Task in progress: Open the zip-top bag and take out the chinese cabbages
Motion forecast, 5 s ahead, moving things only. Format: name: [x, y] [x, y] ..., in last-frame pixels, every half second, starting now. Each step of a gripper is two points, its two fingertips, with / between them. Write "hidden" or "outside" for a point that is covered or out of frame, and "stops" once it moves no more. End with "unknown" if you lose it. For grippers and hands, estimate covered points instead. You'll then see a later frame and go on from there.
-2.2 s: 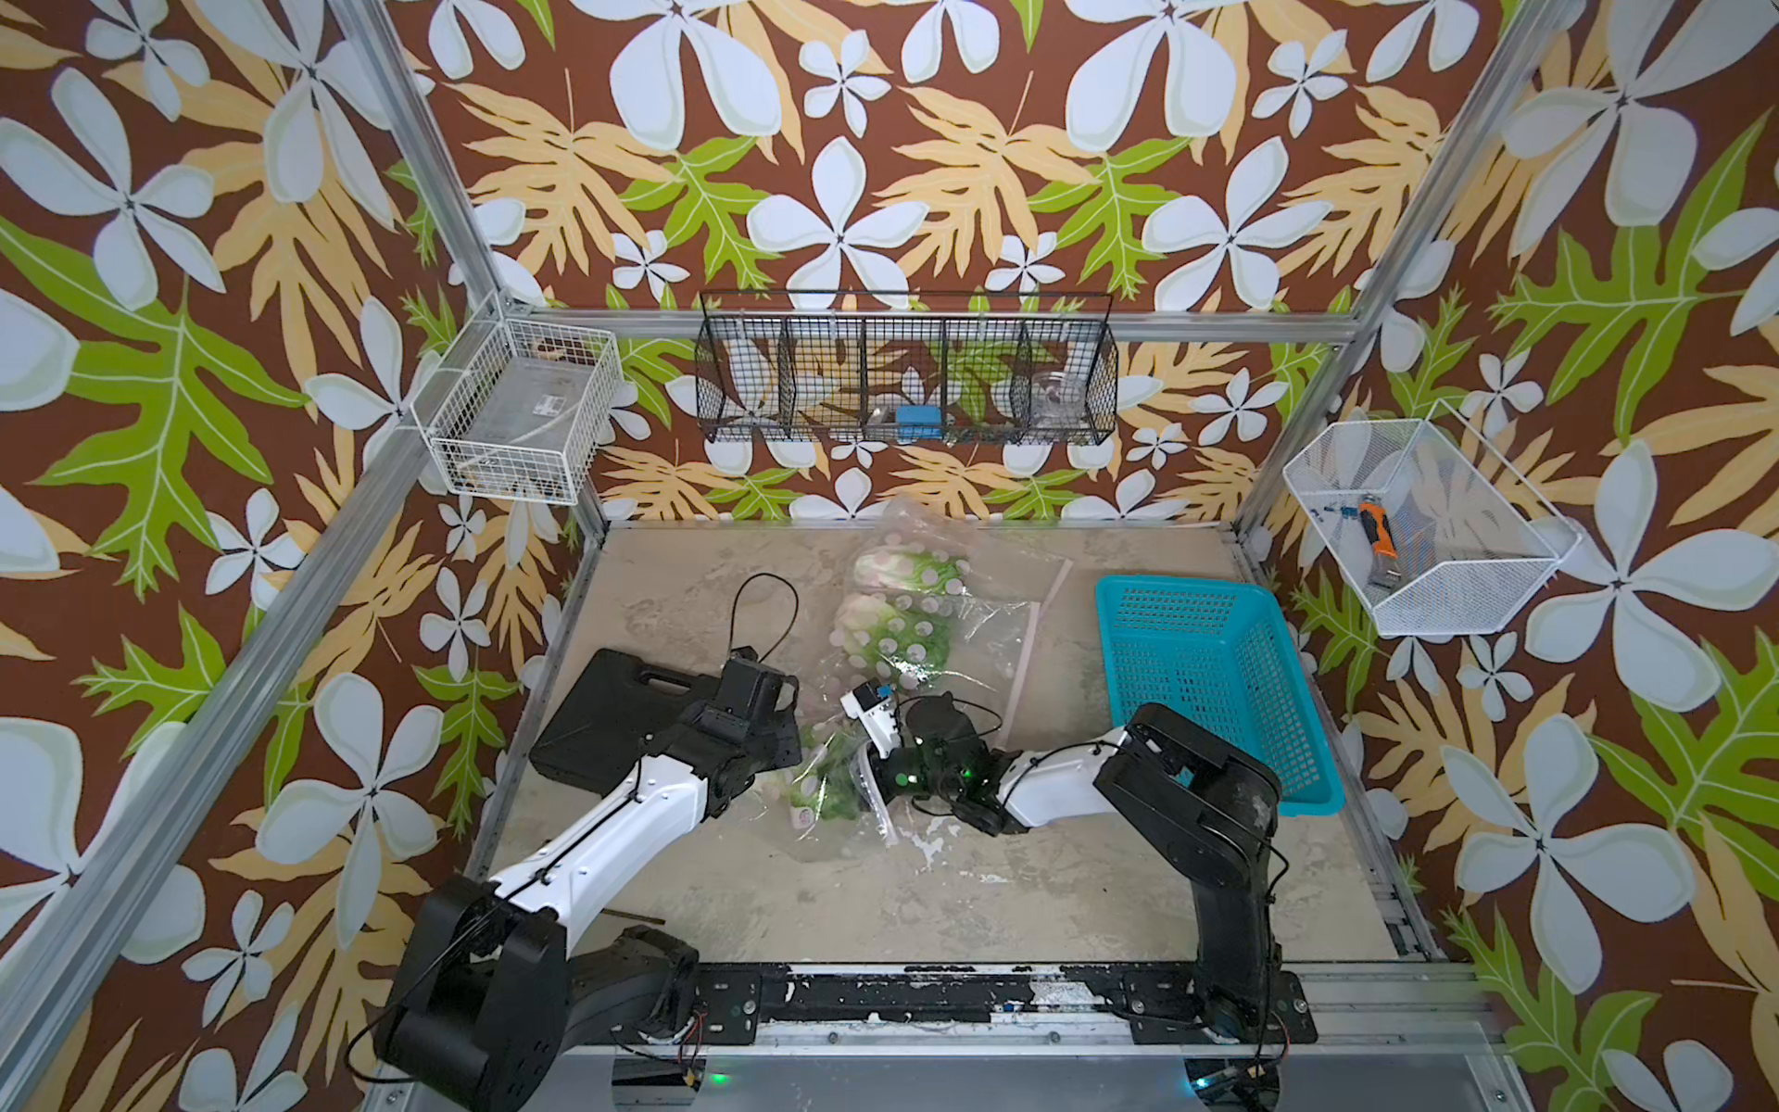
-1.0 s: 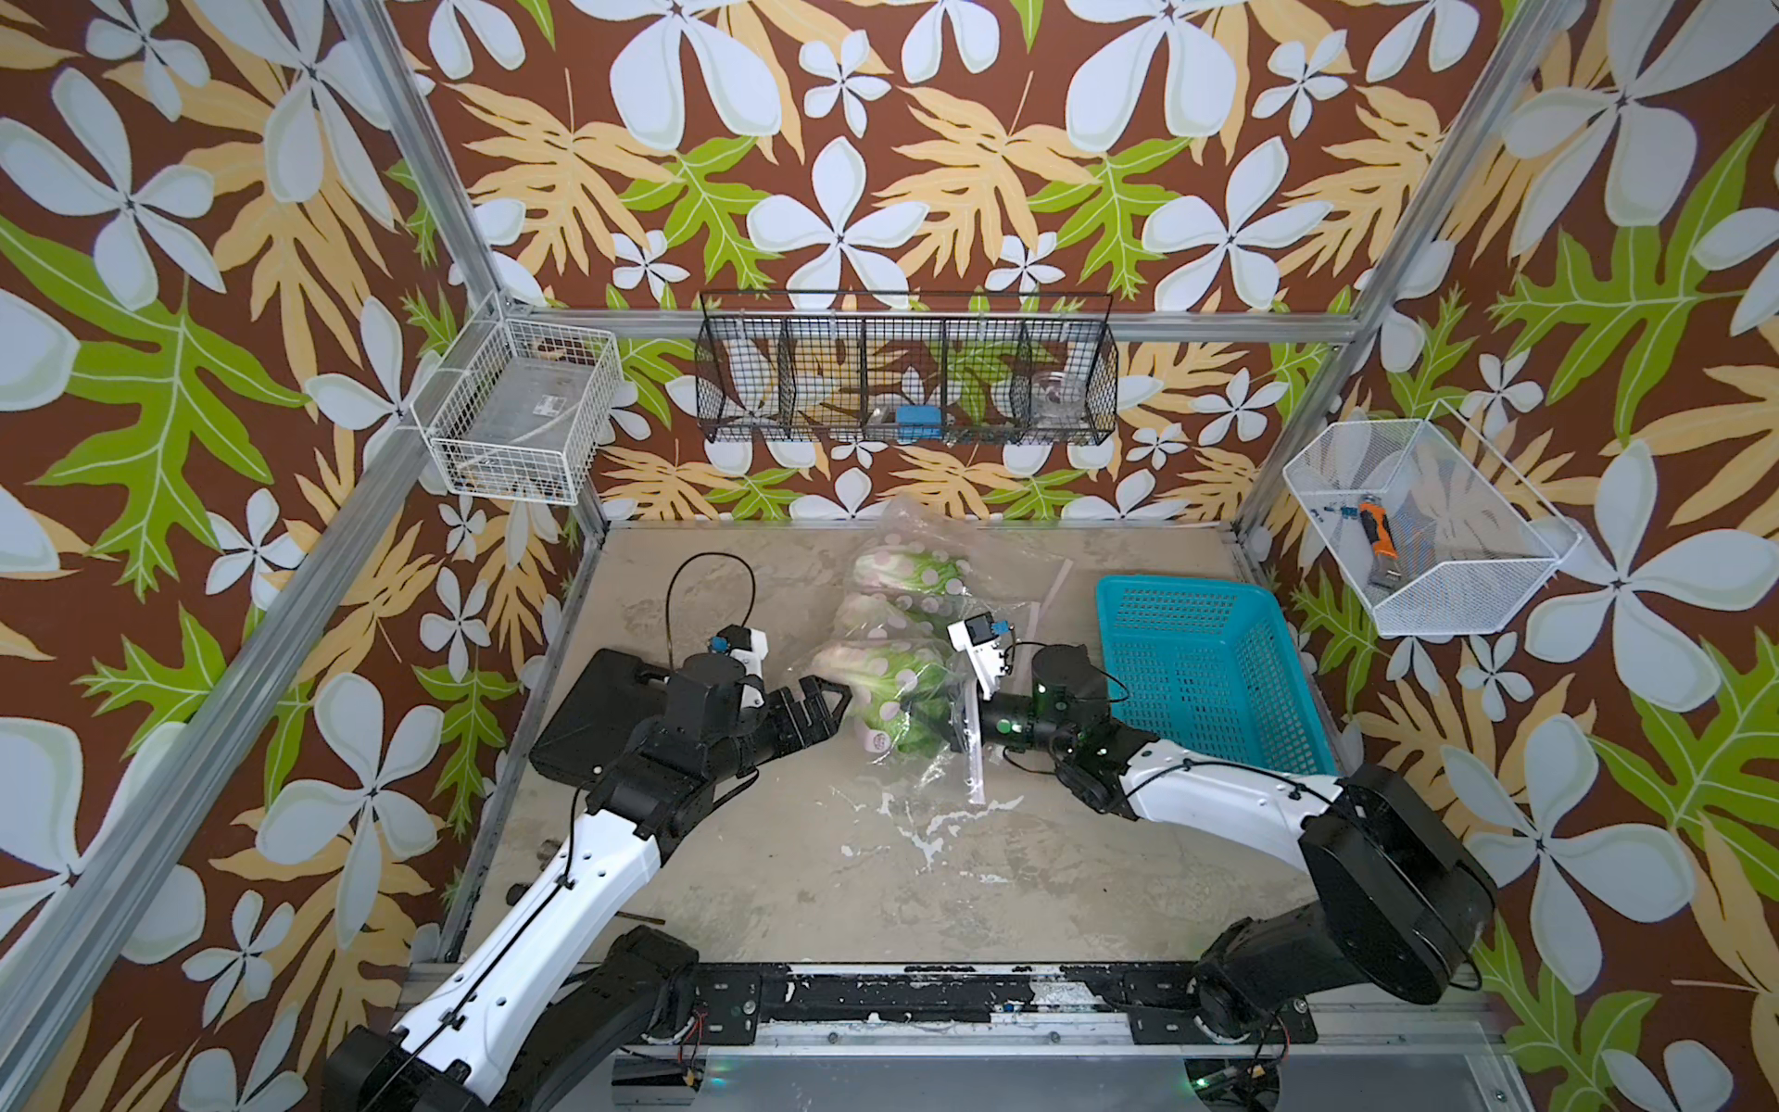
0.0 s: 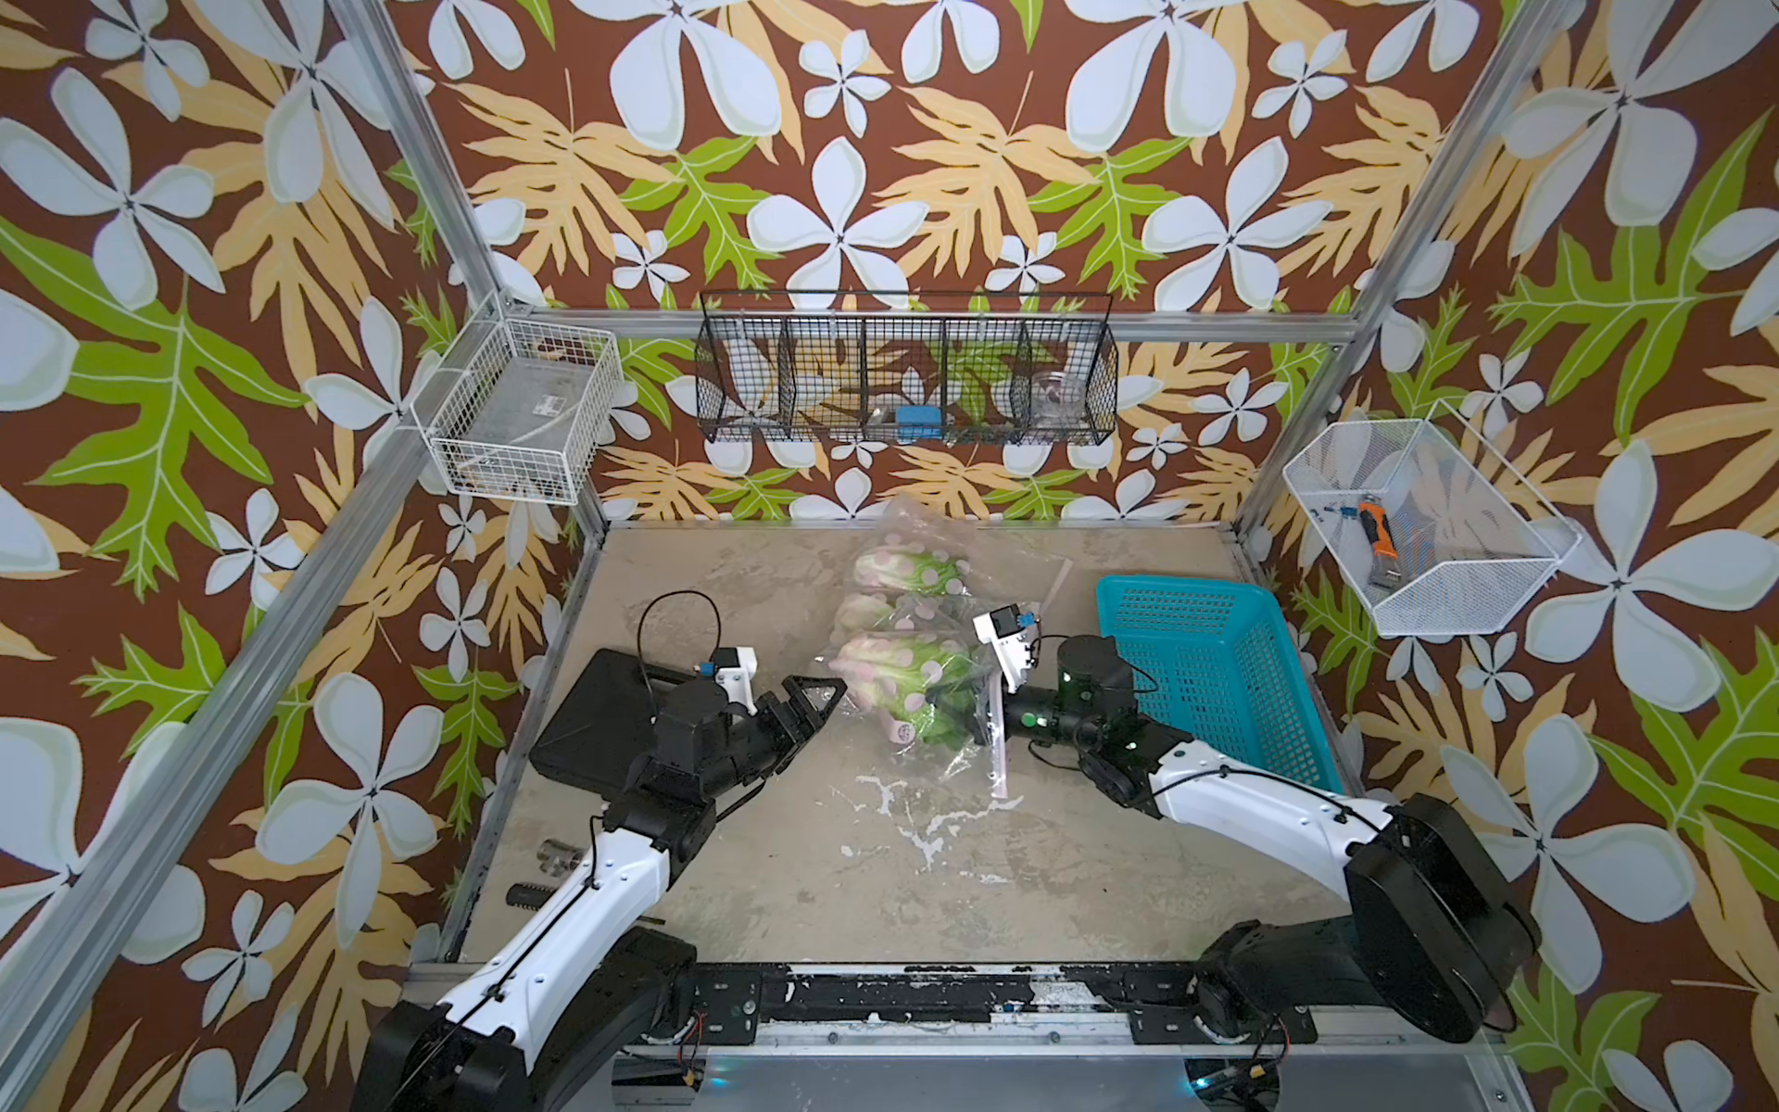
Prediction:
clear dotted zip-top bag: [915, 689] [910, 692] [900, 697] [878, 700] [860, 714] [854, 719] [855, 713] [849, 700] [847, 682] [862, 673] [895, 701]
chinese cabbage: [906, 678] [899, 681] [891, 688] [878, 709] [876, 734] [891, 753] [916, 754] [957, 731] [1033, 667] [1145, 609] [1176, 625]
robot's left gripper: [813, 717]/[842, 684] [813, 725]/[835, 694] [814, 718]/[822, 705] [772, 724]/[773, 724] [751, 725]/[752, 724] [741, 718]/[742, 717] [735, 717]/[737, 717] [723, 719]/[725, 719] [714, 723]/[716, 723] [741, 722]/[743, 722] [778, 747]/[779, 747]
robot's right gripper: [928, 694]/[930, 693] [924, 693]/[925, 692] [914, 701]/[915, 700] [914, 715]/[915, 715] [913, 748]/[914, 748] [928, 764]/[929, 763] [956, 751]/[958, 749] [994, 738]/[997, 735] [1055, 678]/[1058, 677] [1138, 628]/[1142, 629] [1168, 628]/[1171, 630]

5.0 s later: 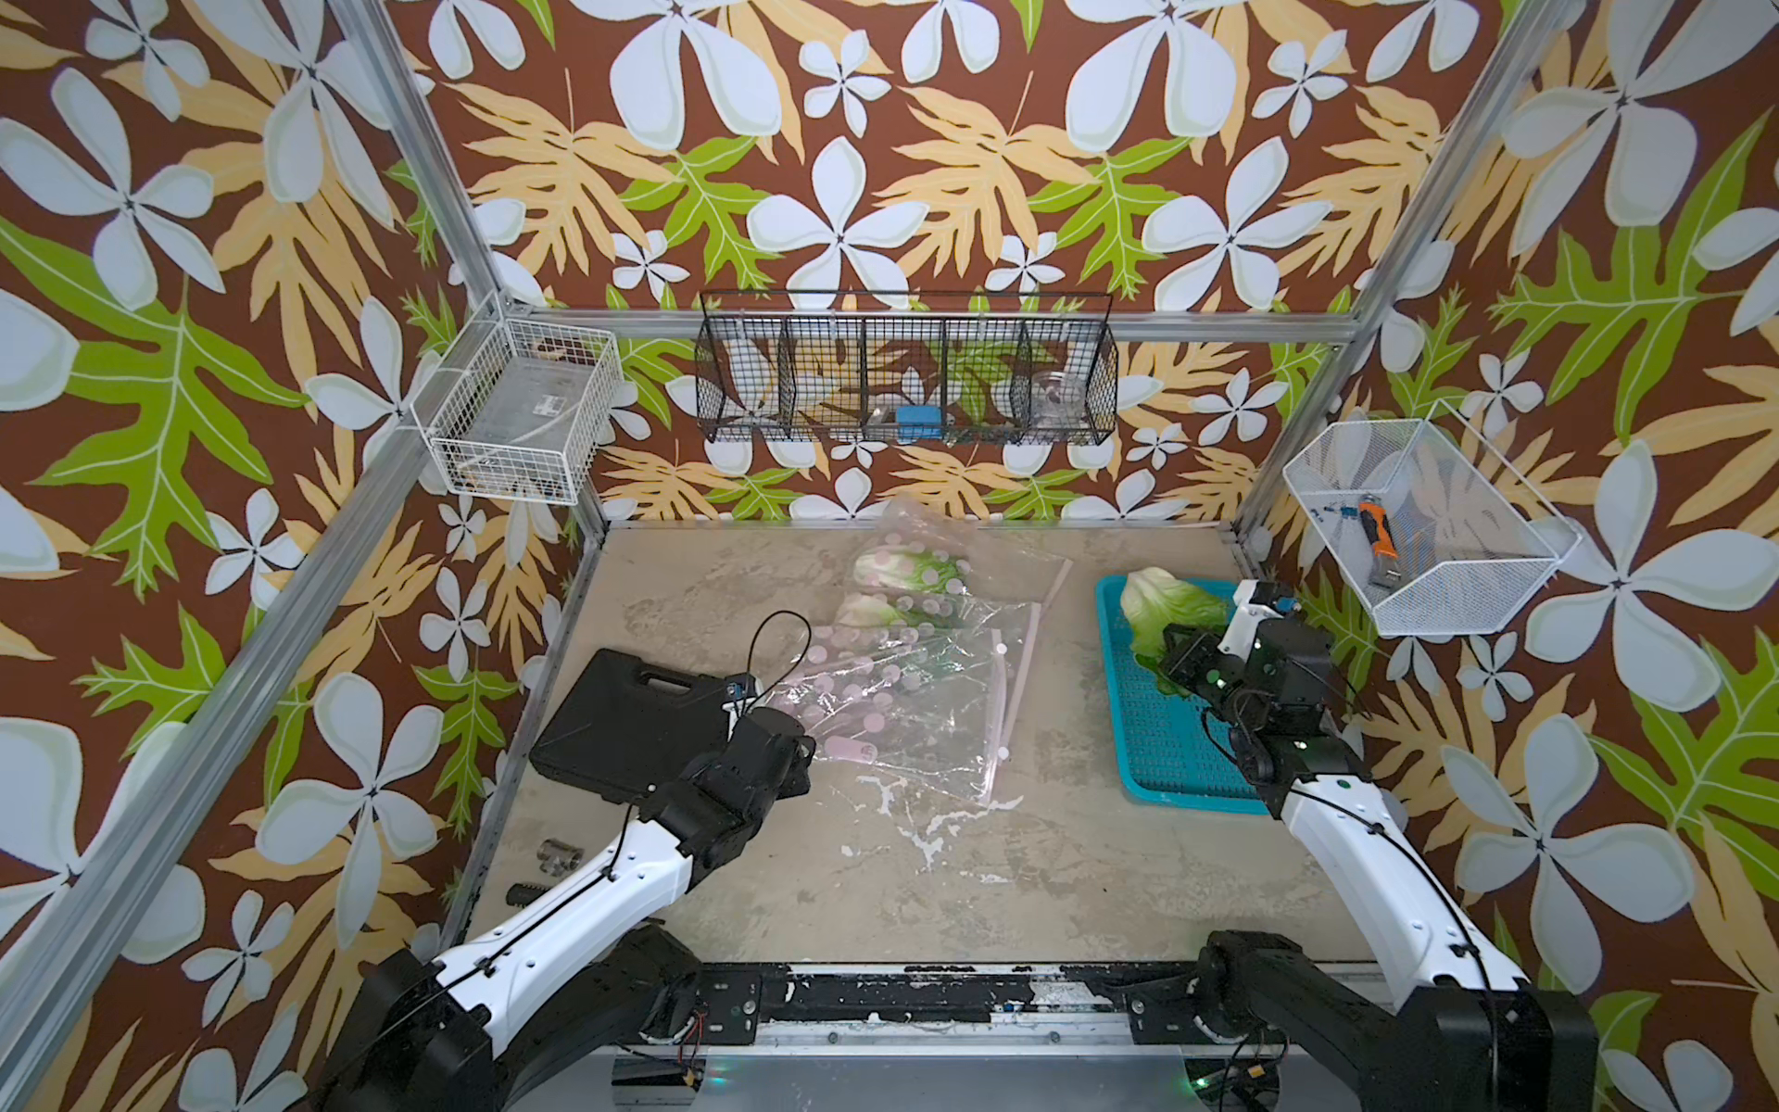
clear dotted zip-top bag: [895, 701] [900, 721] [903, 728] [903, 731] [902, 733] [901, 736] [901, 771] [901, 817] [901, 849] stops
chinese cabbage: [1176, 625] [1191, 641] [1208, 658] [1209, 669] [1210, 677] stops
robot's left gripper: [778, 747]/[779, 747] [762, 761]/[805, 753] [769, 739]/[818, 733] [802, 722]/[853, 724] [831, 668]/[891, 679] [892, 621]/[949, 627] [900, 678]/[959, 677] [902, 746]/[963, 746] [927, 764]/[987, 764] [960, 750]/[1009, 728] [986, 762]/[1010, 729]
robot's right gripper: [1168, 628]/[1171, 630] [1181, 644]/[1184, 645] [1202, 660]/[1204, 662] [1181, 649]/[1220, 673] [1174, 675]/[1232, 710] [1149, 697]/[1208, 721] [1129, 692]/[1182, 707] [1111, 687]/[1160, 695] stops

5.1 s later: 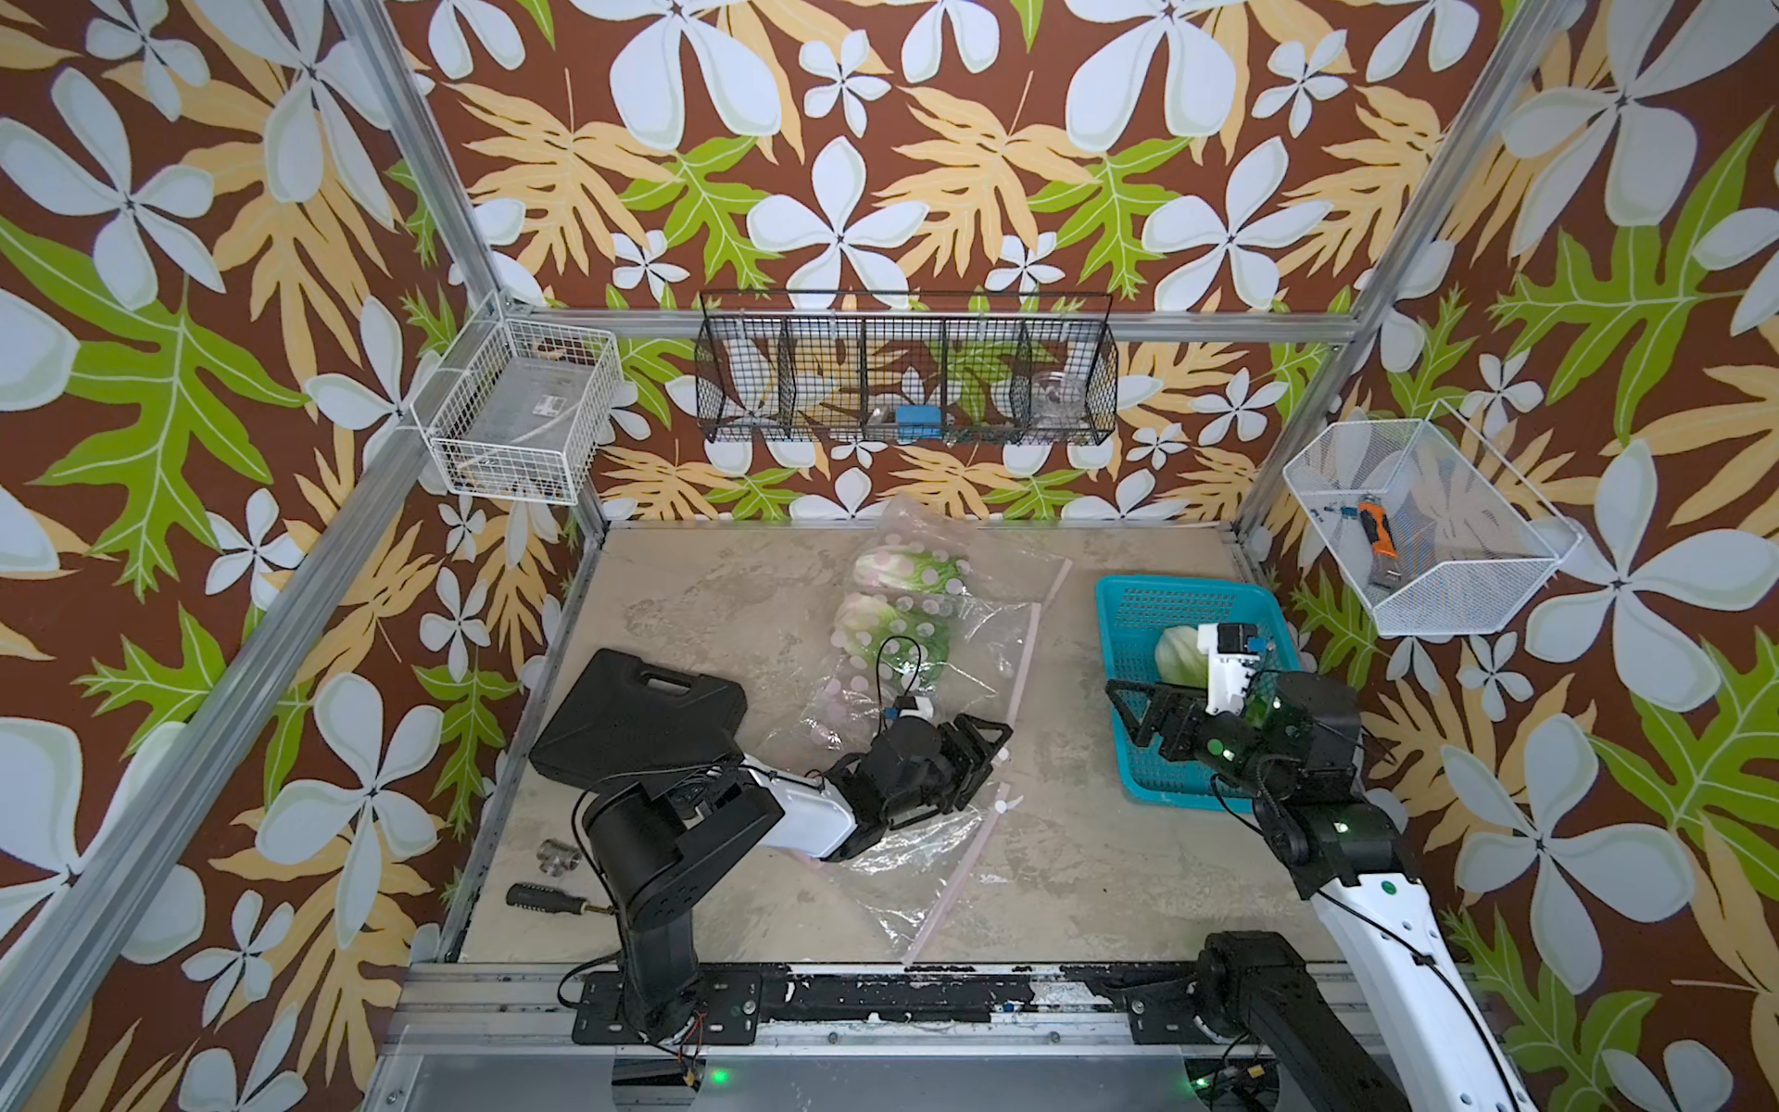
clear dotted zip-top bag: [923, 664] [922, 665] [920, 670] [916, 661] [891, 655] [848, 673] stops
chinese cabbage: [892, 634] [892, 634] [892, 634] [886, 632] [867, 640] [845, 669] stops
robot's left gripper: [990, 763]/[1009, 729] [991, 763]/[1004, 730] [980, 765]/[998, 734] [985, 727]/[986, 726] [941, 709]/[943, 709] [844, 737]/[845, 737] [838, 743]/[840, 743] [846, 741]/[847, 741] stops
robot's right gripper: [1110, 685]/[1153, 688] [1111, 679]/[1154, 682] [1104, 679]/[1144, 682] [1100, 668]/[1141, 669] [1027, 686]/[1072, 662] [940, 762]/[982, 693] [905, 801]/[926, 729] [889, 786]/[900, 731] [885, 752]/[893, 724] [889, 777]/[899, 734] [885, 763]/[891, 735]

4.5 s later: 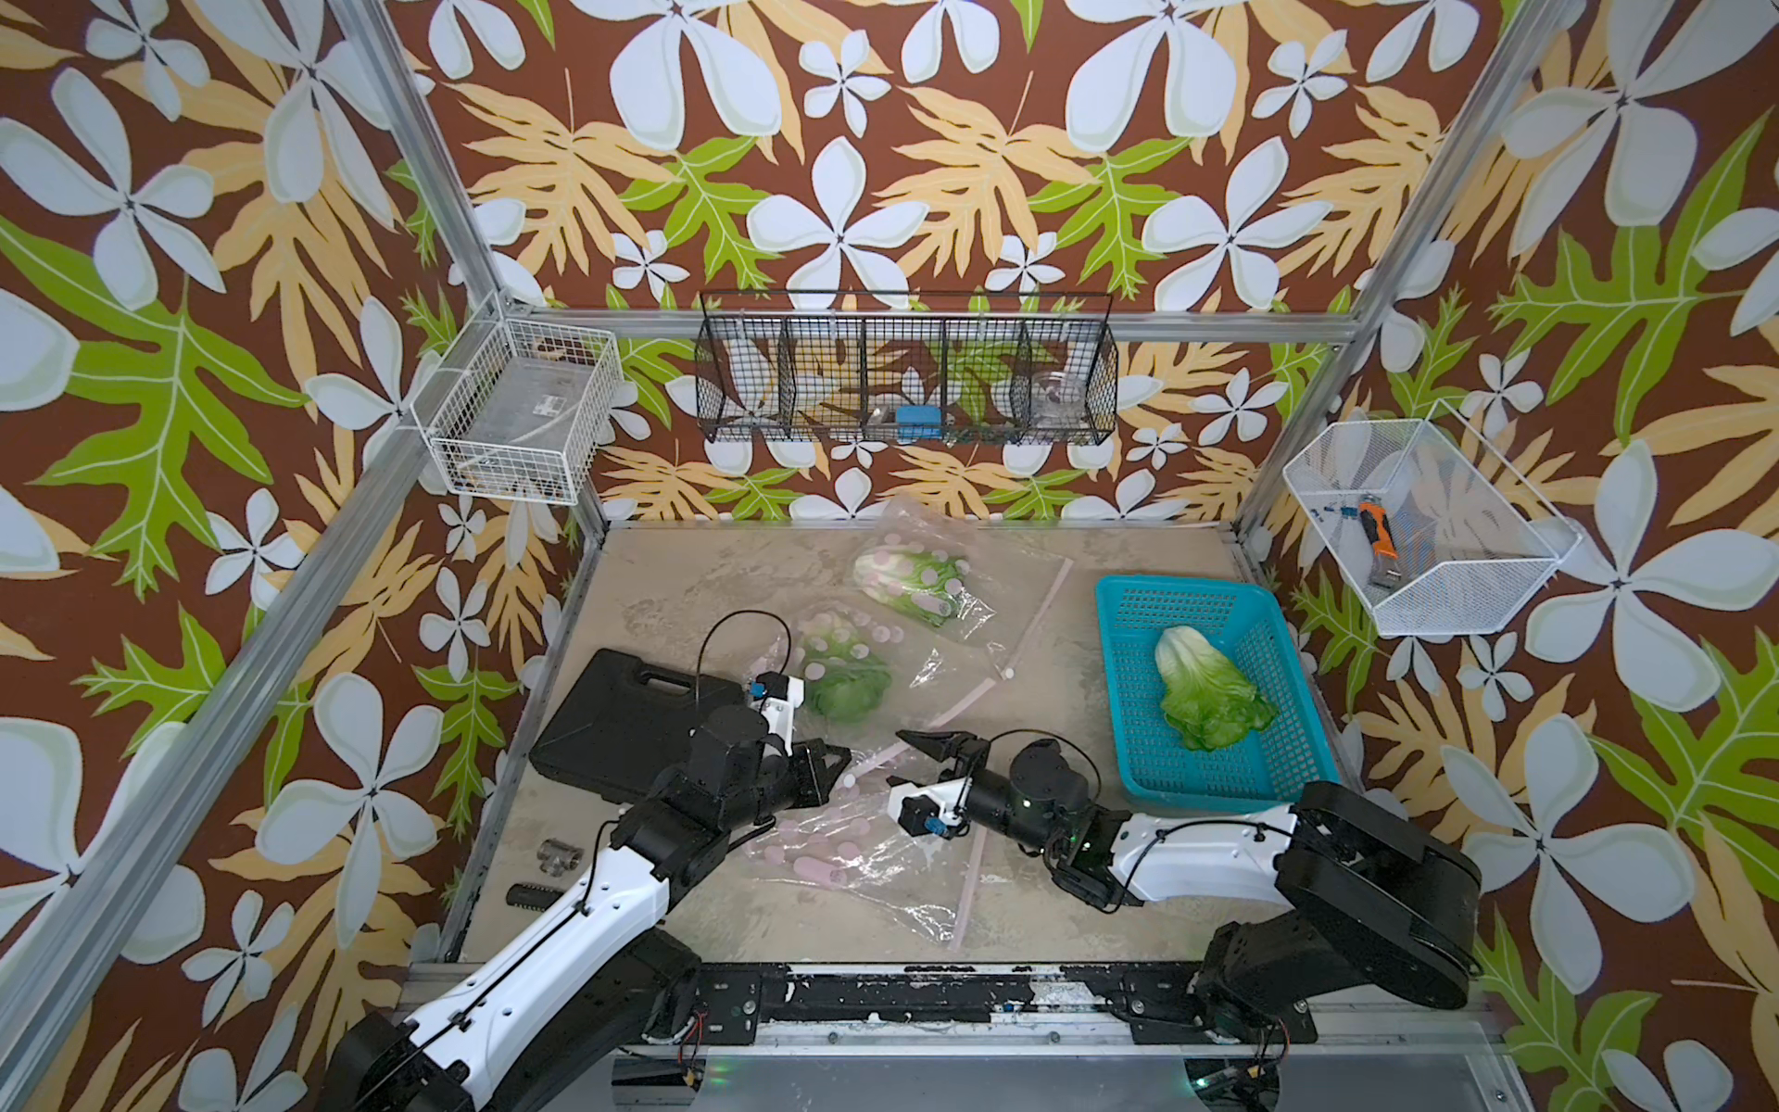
robot's left gripper: [847, 754]/[849, 754] [850, 752]/[852, 751] [850, 756]/[852, 756] [792, 702]/[853, 704] [774, 702]/[836, 757] [857, 765]/[876, 812] [848, 759]/[858, 782] [863, 767]/[864, 770] stops
robot's right gripper: [889, 777]/[899, 734] [885, 763]/[891, 735] [886, 756]/[888, 748] [890, 756]/[891, 754] [908, 770]/[909, 769] [908, 766]/[908, 764] [906, 764]/[906, 762] [903, 760]/[904, 758] [889, 784]/[898, 740] [875, 782]/[878, 754] [869, 782]/[871, 766]

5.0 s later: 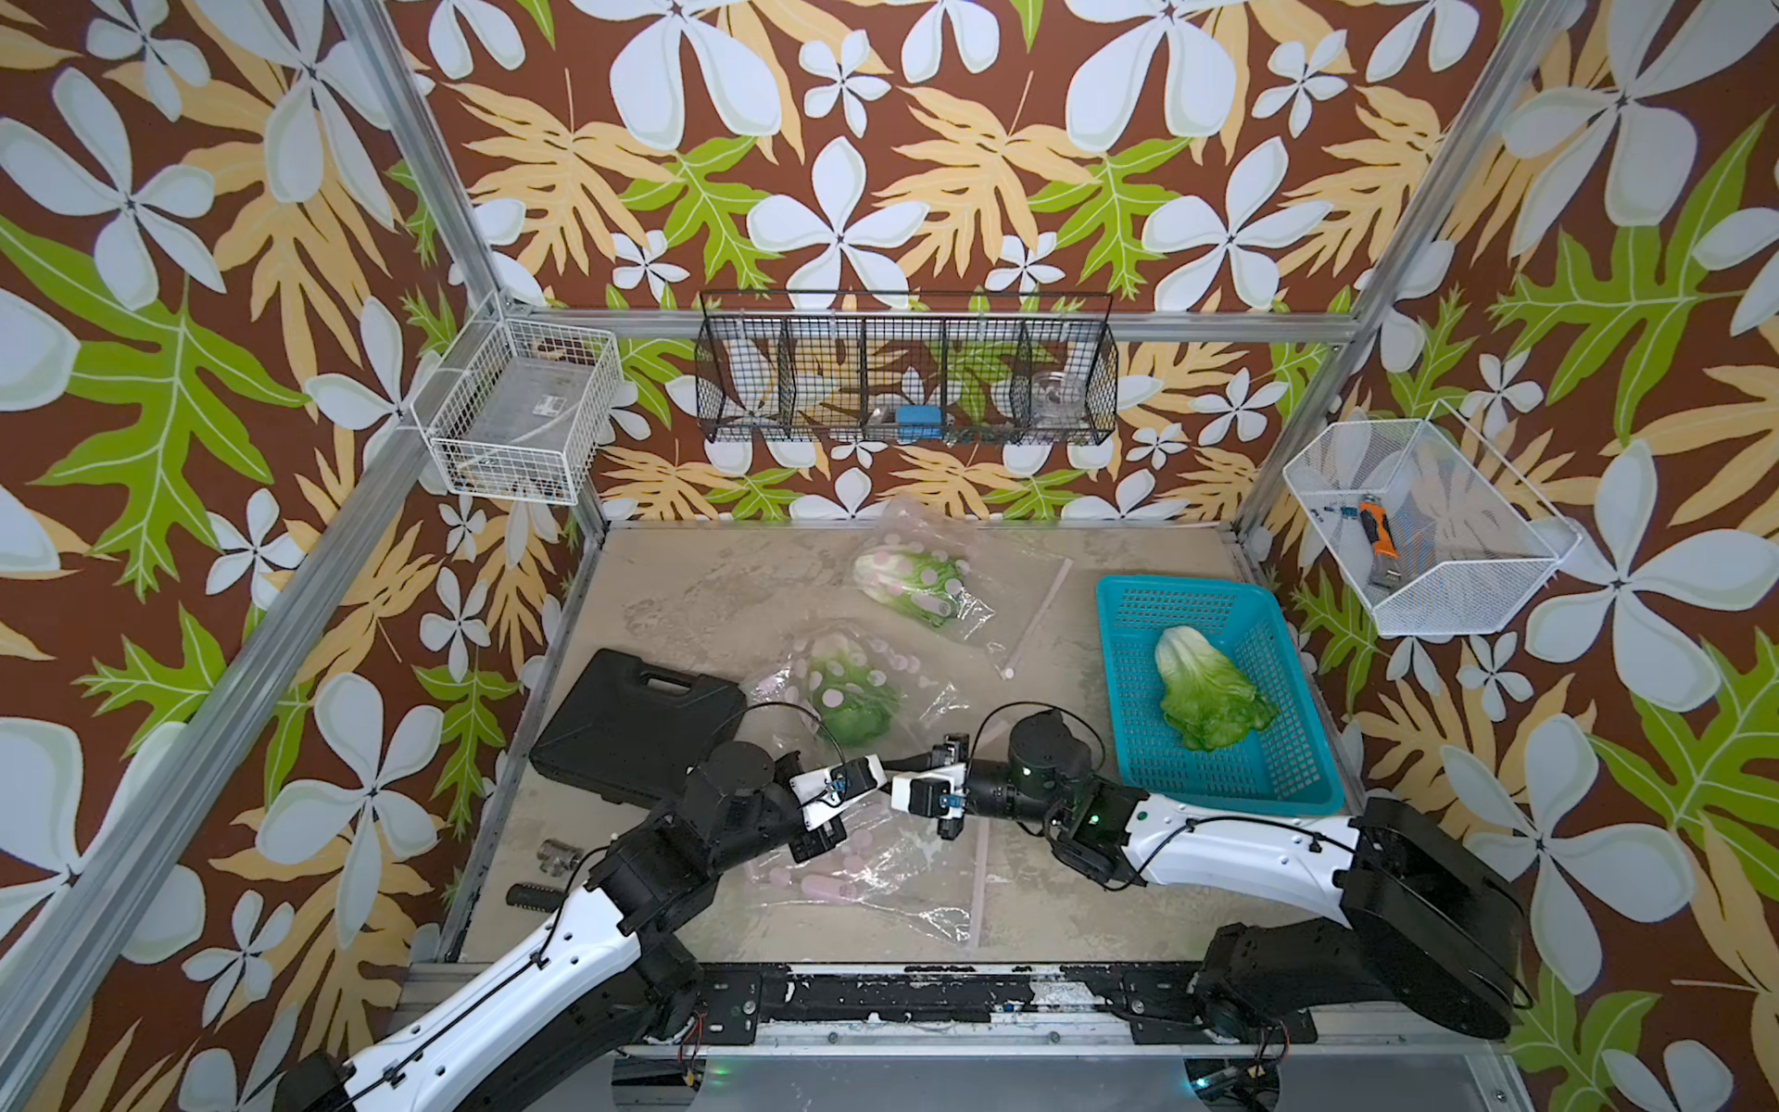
robot's left gripper: [866, 779]/[867, 781] [865, 776]/[866, 778] [865, 777]/[866, 779] [854, 765]/[855, 767] [835, 738]/[851, 762] [878, 745]/[895, 786] [890, 743]/[902, 771] [881, 753]/[881, 754] [862, 748]/[863, 749] [850, 735]/[879, 791] [889, 738]/[905, 785]
robot's right gripper: [869, 782]/[871, 766] [870, 791]/[871, 768] [873, 779]/[873, 776] [884, 780]/[885, 774] [925, 757]/[927, 751] stops

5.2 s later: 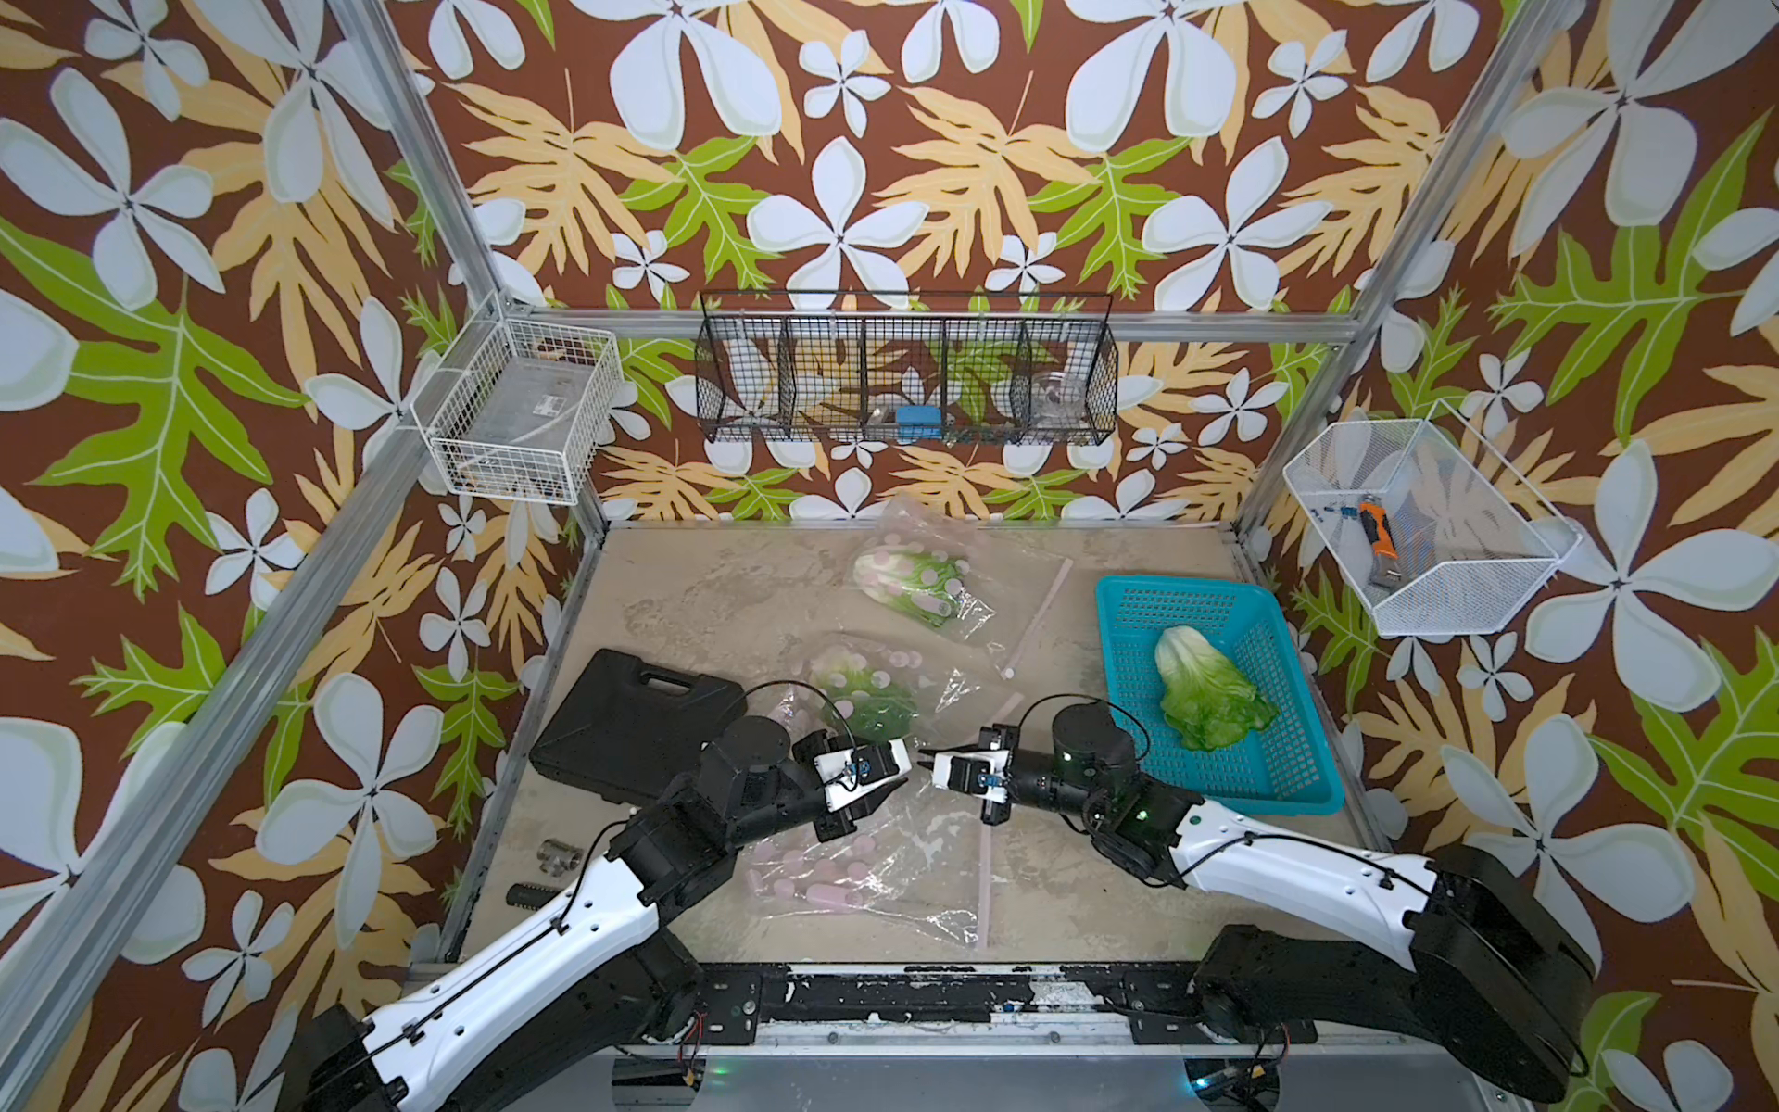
clear dotted zip-top bag: [864, 698] [864, 698] [859, 694] [856, 691] [857, 688] [857, 690] [860, 715] [864, 745] stops
robot's left gripper: [893, 747]/[904, 778] [894, 754]/[895, 756] [858, 742]/[860, 744] [831, 728]/[832, 730] [828, 726]/[829, 728] [838, 733]/[840, 735] [823, 691]/[875, 768] [885, 696]/[942, 752] [917, 764]/[960, 809] [924, 772]/[960, 809] [923, 797]/[952, 834]
robot's right gripper: [920, 760]/[921, 754] [919, 762]/[921, 755] [918, 748]/[919, 741] [940, 733]/[941, 727] [960, 718]/[962, 712] [966, 696]/[988, 665] [993, 695]/[1034, 668] [1102, 686]/[1154, 682] [1119, 714]/[1171, 715] stops

